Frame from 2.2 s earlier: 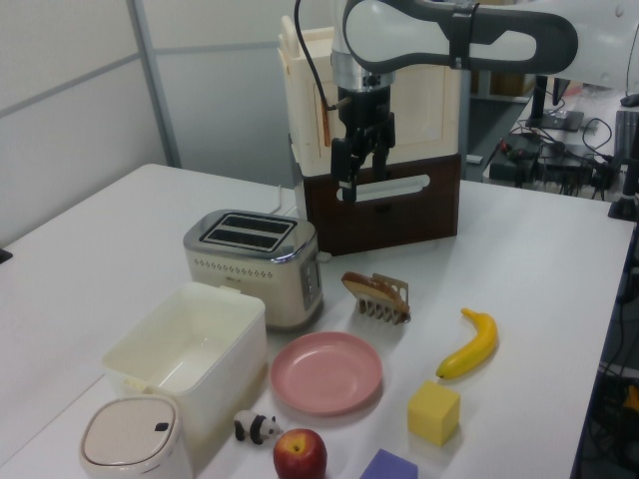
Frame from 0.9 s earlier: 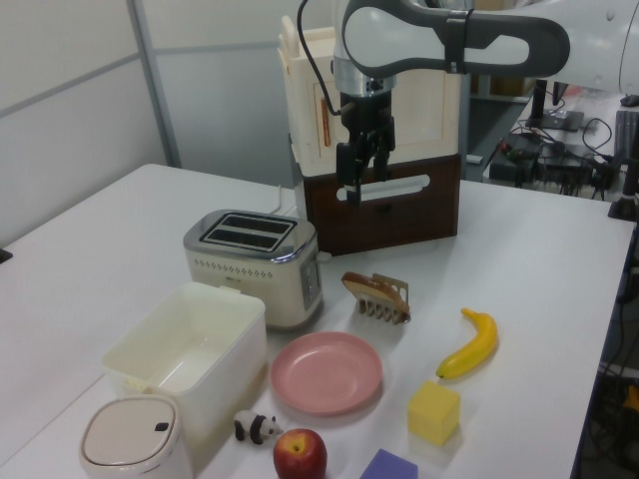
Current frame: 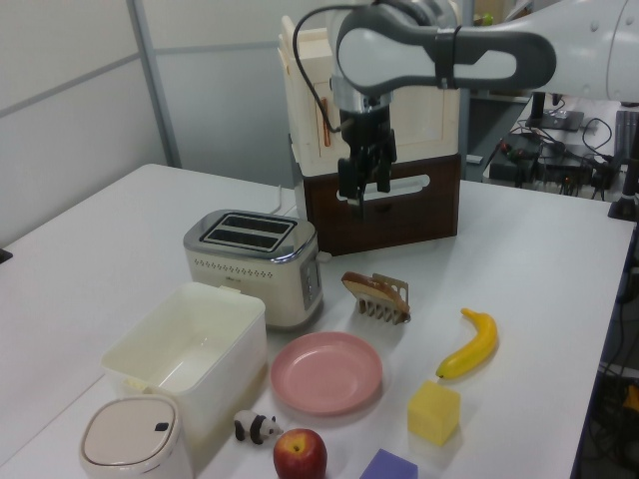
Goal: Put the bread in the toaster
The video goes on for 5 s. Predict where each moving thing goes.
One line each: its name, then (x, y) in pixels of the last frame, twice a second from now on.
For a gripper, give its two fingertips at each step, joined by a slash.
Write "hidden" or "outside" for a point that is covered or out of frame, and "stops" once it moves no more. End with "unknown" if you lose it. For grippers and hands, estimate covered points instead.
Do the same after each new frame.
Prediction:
slice of bread: (376, 296) (376, 296) (376, 296) (376, 296) (376, 296) (376, 296) (376, 296) (374, 296) (373, 296) (368, 286) (360, 256)
gripper: (383, 192)/(360, 215) (393, 221)/(369, 247) (398, 227)/(375, 254) (394, 245)/(372, 273) (385, 250)/(364, 278) (379, 269)/(359, 299) (377, 278)/(363, 300) (372, 287)/(369, 292) (371, 285)/(368, 290) (369, 274)/(366, 279) (366, 245)/(363, 249)

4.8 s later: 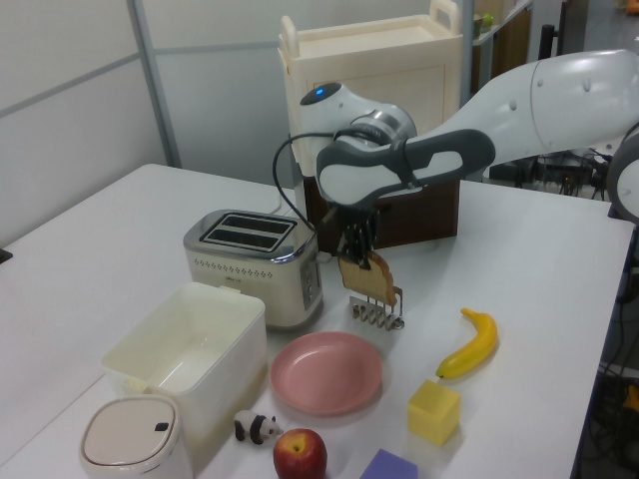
slice of bread: (366, 276) (351, 226) (342, 206) (330, 194) (297, 188) (266, 193) (256, 194) (252, 198) (252, 202) (253, 206) (251, 210)
gripper: (369, 264)/(366, 267) (356, 213)/(353, 216) (347, 191)/(344, 194) (338, 180)/(334, 184) (305, 175)/(302, 178) (276, 186)/(272, 190) (266, 186)/(263, 189) (265, 191)/(261, 194) (264, 193)/(260, 197) (264, 197)/(260, 201) (263, 198)/(259, 202)

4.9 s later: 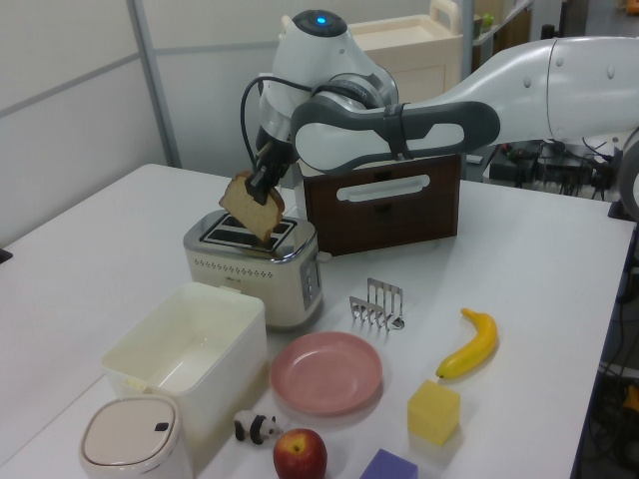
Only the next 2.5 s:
slice of bread: (253, 206) (242, 234) (235, 242) stops
gripper: (263, 198)/(260, 202) (269, 191)/(254, 206) (276, 181)/(251, 207) (332, 161)/(305, 188) (370, 166)/(341, 193) (382, 164)/(352, 190)

